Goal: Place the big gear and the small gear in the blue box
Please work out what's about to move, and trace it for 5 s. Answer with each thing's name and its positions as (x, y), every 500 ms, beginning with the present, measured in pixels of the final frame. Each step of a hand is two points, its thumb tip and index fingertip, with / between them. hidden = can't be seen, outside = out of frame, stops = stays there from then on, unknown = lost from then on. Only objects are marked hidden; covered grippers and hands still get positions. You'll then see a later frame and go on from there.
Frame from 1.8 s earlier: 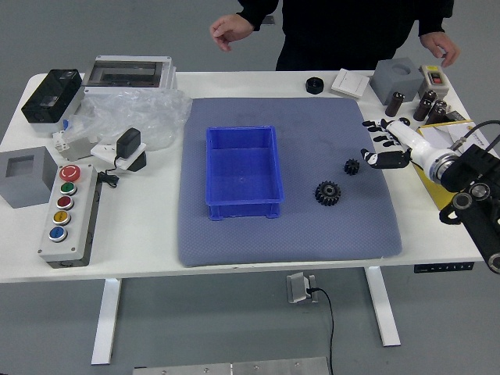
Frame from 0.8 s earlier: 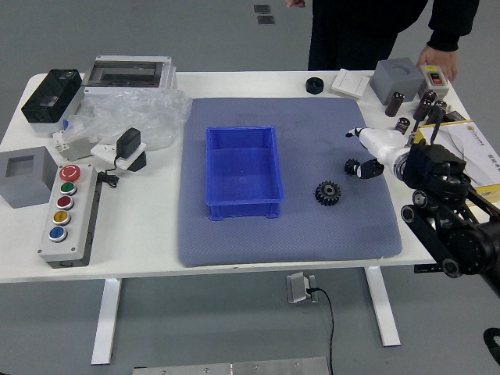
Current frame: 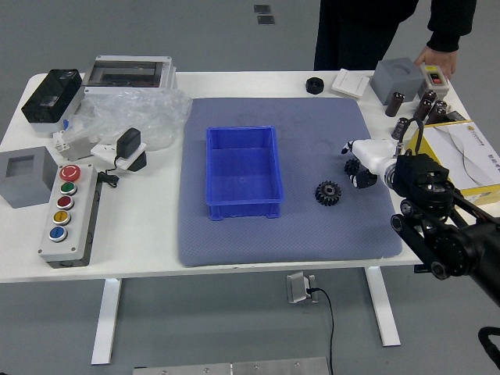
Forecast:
small black gear: (352, 166) (352, 166) (352, 167) (352, 167) (353, 167) (354, 165) (353, 148) (315, 121) (264, 126) (252, 158) (242, 177)
white and black robot hand: (352, 177)/(342, 152) (353, 177)/(348, 162) (351, 177)/(347, 161) (351, 177)/(347, 161) (351, 176)/(347, 160) (350, 175)/(349, 160) (350, 157)/(349, 143) (314, 132)/(311, 114) (265, 139)/(258, 118) (252, 160)/(243, 132) (268, 159)/(265, 111)

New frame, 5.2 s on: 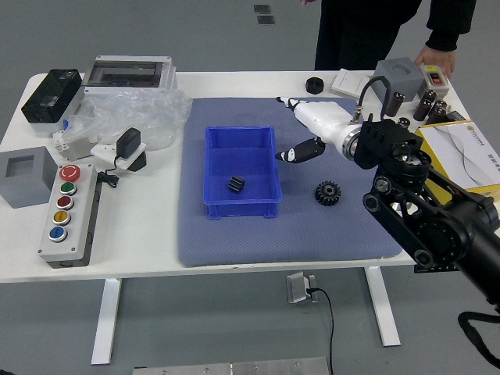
big black gear: (328, 193) (328, 193) (328, 193) (328, 193) (328, 193) (328, 193) (328, 192) (327, 191) (327, 184) (326, 166) (304, 147)
white and black robot hand: (277, 156)/(277, 99) (308, 181)/(310, 142) (323, 197)/(323, 171) (321, 200)/(321, 175) (321, 203)/(320, 180) (322, 204)/(321, 182) (322, 201)/(323, 180) (321, 199)/(323, 179) (323, 192)/(324, 172) (322, 175)/(324, 153) (302, 157)/(302, 132)
human hand on the left: (310, 1)/(303, 5) (307, 5)/(302, 9) (297, 22)/(294, 20) (296, 36)/(290, 34) (294, 42)/(288, 40) (294, 40)/(289, 37) (299, 37)/(294, 34) (300, 38)/(296, 35) (298, 41)/(294, 38) (292, 38)/(287, 34) (294, 39)/(289, 35)
human hand on the right: (415, 66)/(444, 78) (415, 66)/(444, 78) (414, 66)/(443, 78) (414, 66)/(442, 78) (415, 66)/(443, 78) (426, 59)/(449, 74) (424, 58)/(441, 73) (420, 61)/(433, 75) stops

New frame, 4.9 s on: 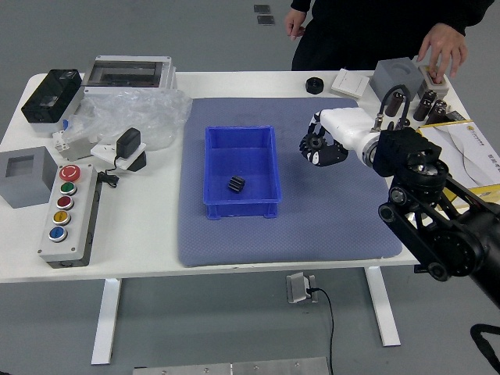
small black gear: (237, 184) (237, 184) (239, 183) (247, 183) (247, 182) (260, 184) (274, 186) (288, 188) (302, 190) (316, 191) (330, 193)
big black gear: (312, 146) (272, 150) (251, 162) (266, 189) (268, 190) (274, 187) (280, 185) (287, 182) (293, 179) (299, 177) (305, 174)
white and black robot hand: (309, 155)/(310, 131) (270, 161)/(269, 136) (245, 165)/(241, 135) (251, 157)/(250, 108) (291, 130)/(300, 86) (306, 126)/(312, 85) (321, 122)/(324, 85) (337, 118)/(337, 84) (352, 114)/(349, 84) (368, 110)/(361, 83) (383, 106)/(373, 83)
human hand on the left: (293, 38)/(288, 34) (296, 41)/(292, 37) (294, 40)/(292, 37) (266, 35)/(272, 39) (246, 61)/(234, 75) (251, 65)/(238, 78) (255, 70)/(242, 82) (259, 74)/(245, 85) (264, 78)/(249, 89) (268, 82)/(252, 92) (272, 87)/(256, 95)
human hand on the right: (419, 60)/(432, 74) (419, 62)/(432, 75) (417, 61)/(431, 75) (414, 58)/(433, 75) (411, 55)/(434, 73) (409, 54)/(432, 71) (407, 53)/(430, 68) (406, 51)/(428, 66) (404, 50)/(426, 63) (403, 49)/(424, 61) (401, 48)/(423, 59)

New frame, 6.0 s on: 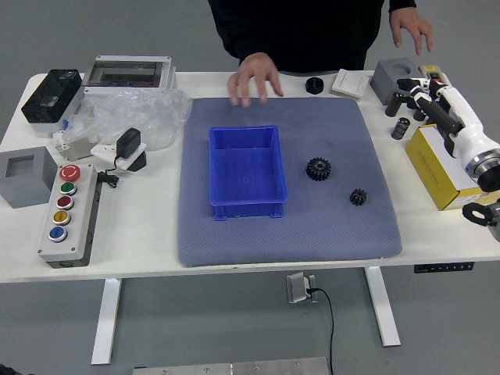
small black gear: (358, 197) (358, 197) (358, 197) (358, 197) (358, 197) (358, 197) (358, 197) (358, 198) (360, 202) (361, 197) (358, 182)
white and black robot hand: (414, 98)/(398, 82) (378, 126)/(384, 98) (360, 159)/(361, 129) (356, 183)/(351, 152) (355, 204)/(346, 173) (359, 207)/(350, 177) (357, 207)/(351, 180) (355, 212)/(352, 190) (359, 210)/(355, 193) (359, 205)/(356, 189) (356, 190)/(354, 174)
human hand on the left: (281, 95)/(263, 102) (252, 125)/(239, 135) (220, 48)/(220, 54) (290, 20)/(286, 21) (309, 29)/(304, 27) (301, 39)/(295, 38) (302, 45)/(297, 44) (306, 48)/(301, 48) (305, 48)/(299, 48) (296, 47)/(290, 46) (289, 45)/(284, 45)
human hand on the right: (398, 45)/(419, 54) (401, 51)/(422, 58) (423, 61)/(440, 72) (421, 60)/(440, 78) (416, 62)/(435, 78) (415, 64)/(433, 75) (414, 62)/(430, 77) (411, 60)/(425, 75) (413, 61)/(430, 78) (426, 76)/(443, 91) (430, 82)/(445, 96)

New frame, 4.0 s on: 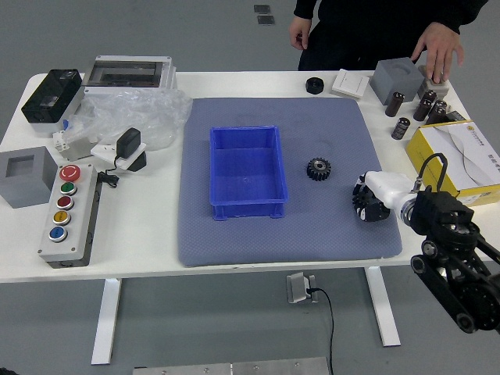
small black gear: (360, 202) (361, 197) (358, 182) (339, 142) (285, 131) (248, 152) (243, 172) (230, 163) stops
white and black robot hand: (359, 210)/(355, 193) (359, 205)/(356, 189) (356, 190)/(354, 174) (336, 150)/(335, 133) (283, 140)/(280, 121) (245, 161)/(241, 143) (237, 169)/(234, 113) (287, 158)/(291, 117) (299, 170)/(305, 142) (305, 176)/(308, 147) (308, 178)/(307, 147)
human hand on the left: (305, 48)/(299, 48) (296, 47)/(290, 46) (289, 45)/(284, 45) (276, 48)/(271, 48) (264, 45)/(259, 44) (259, 41)/(254, 40) (261, 35)/(255, 34) (276, 33)/(270, 31) (276, 30)/(270, 28) (274, 30)/(268, 29) (270, 31)/(265, 30)
human hand on the right: (413, 61)/(430, 78) (426, 76)/(443, 91) (430, 82)/(445, 96) (433, 77)/(445, 92) (432, 77)/(444, 90) (431, 77)/(437, 79) (430, 77)/(437, 80) (430, 77)/(437, 81) (430, 76)/(438, 81) stops

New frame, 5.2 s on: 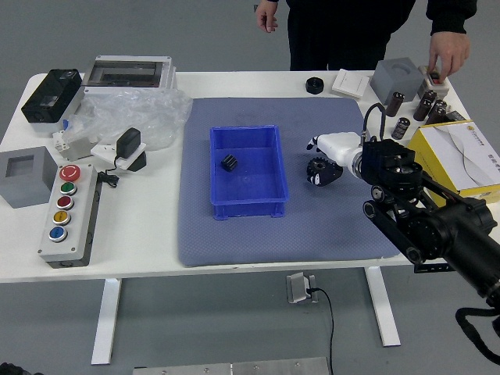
small black gear: (229, 162) (229, 162) (229, 162) (229, 162) (229, 162) (229, 162) (229, 162) (229, 162) (229, 162) (229, 162) (243, 172)
big black gear: (318, 169) (318, 169) (318, 169) (318, 169) (319, 168) (321, 162) (329, 145) (316, 120) (256, 125) (245, 160) (243, 195)
white and black robot hand: (309, 179)/(308, 148) (310, 180)/(307, 150) (313, 180)/(311, 152) (316, 180)/(315, 156) (315, 179)/(314, 157) (317, 172)/(318, 150) (326, 156)/(327, 131) (314, 133)/(313, 105) (255, 141)/(252, 110) (246, 161)/(238, 124) (263, 149)/(269, 95)
human hand on the left: (269, 31)/(264, 30) (270, 33)/(264, 31) (270, 32)/(265, 31) (271, 32)/(266, 31) (272, 32)/(266, 31) (275, 29)/(269, 28) (275, 25)/(269, 24) (269, 11)/(259, 10) outside outside outside

